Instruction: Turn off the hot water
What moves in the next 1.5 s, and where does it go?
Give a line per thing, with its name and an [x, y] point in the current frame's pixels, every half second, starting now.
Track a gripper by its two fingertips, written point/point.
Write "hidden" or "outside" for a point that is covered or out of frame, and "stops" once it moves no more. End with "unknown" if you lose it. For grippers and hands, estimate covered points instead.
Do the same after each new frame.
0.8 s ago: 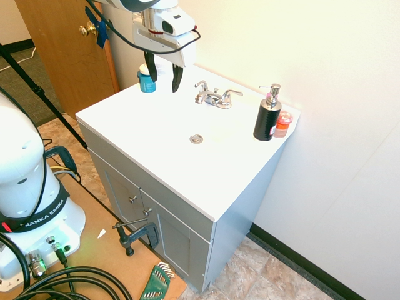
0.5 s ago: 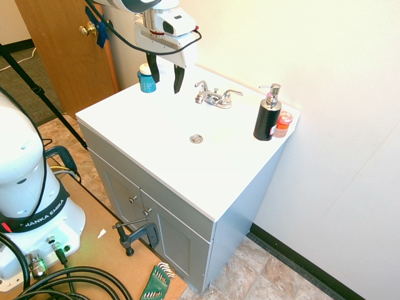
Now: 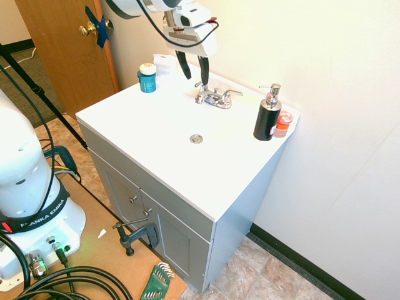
gripper: [205, 83]/[190, 76] [212, 88]/[198, 84] [212, 91]/[199, 87] [210, 82]/[197, 77]

